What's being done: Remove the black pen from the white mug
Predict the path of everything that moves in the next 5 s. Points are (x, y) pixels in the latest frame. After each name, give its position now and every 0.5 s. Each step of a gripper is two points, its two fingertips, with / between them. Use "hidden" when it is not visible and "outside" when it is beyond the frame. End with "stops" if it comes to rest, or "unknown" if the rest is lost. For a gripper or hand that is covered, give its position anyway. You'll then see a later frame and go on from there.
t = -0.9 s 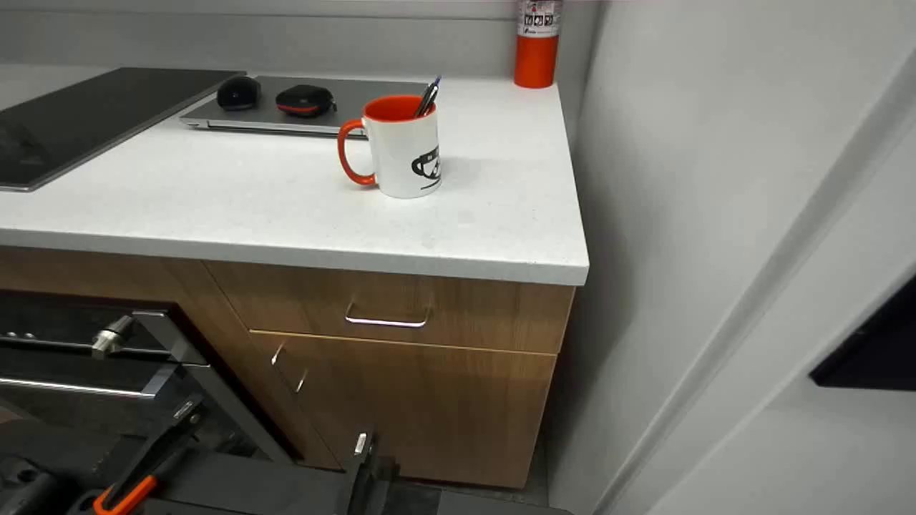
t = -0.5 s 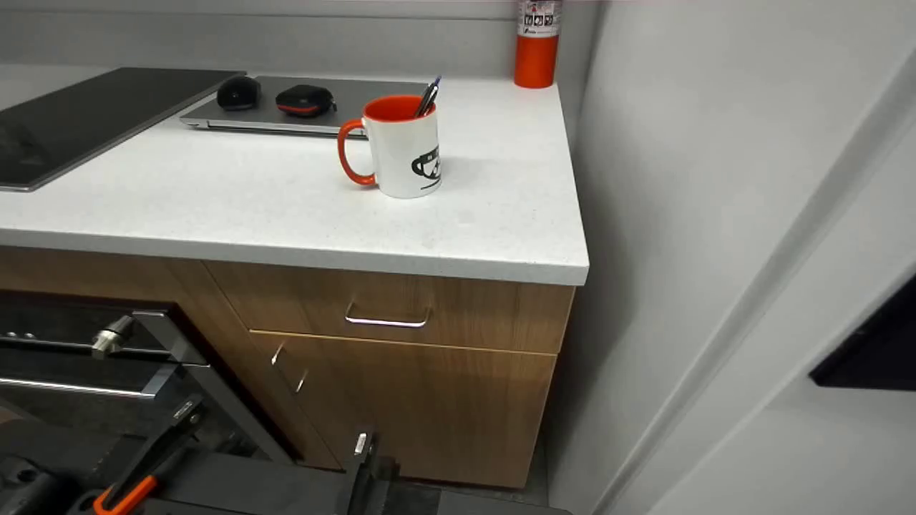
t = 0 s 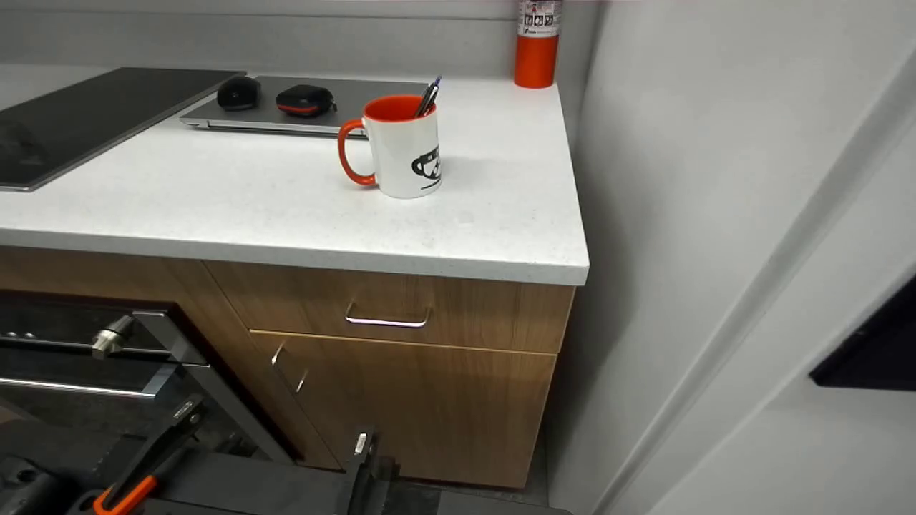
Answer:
gripper: outside outside outside outside (363, 29)/outside (408, 71)/(321, 36) (442, 85)/(364, 53) (450, 92)/(376, 62) (463, 103)/(398, 77) (442, 106)/(417, 95) (433, 101)/(427, 98)

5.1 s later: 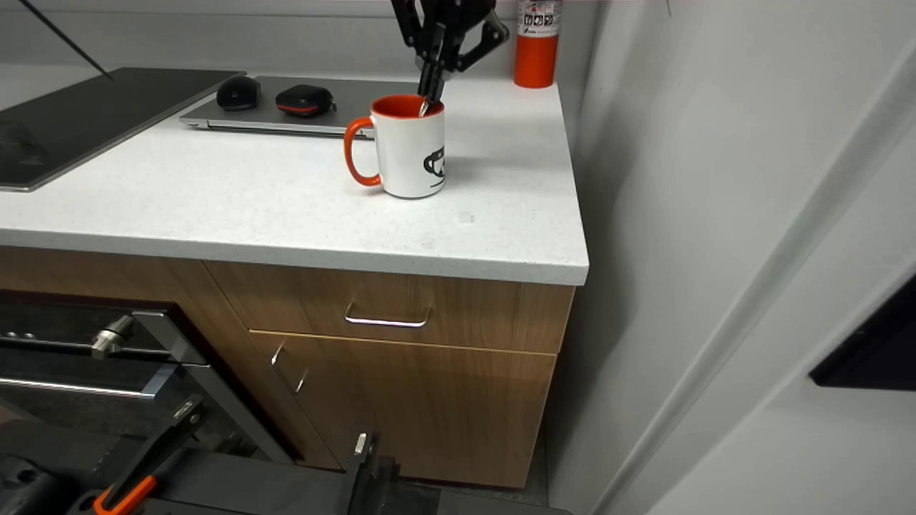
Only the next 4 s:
black pen: (417, 129) (418, 130) (414, 118) (395, 70) (298, 39) (235, 108) (278, 162) (311, 170) (311, 170)
gripper: (435, 101)/(429, 98) (436, 101)/(430, 98) (430, 97)/(423, 94) (437, 6)/(430, 3) outside (244, 73)/(236, 70) (299, 136)/(292, 134) (347, 137)/(317, 125) (367, 126)/(304, 101)

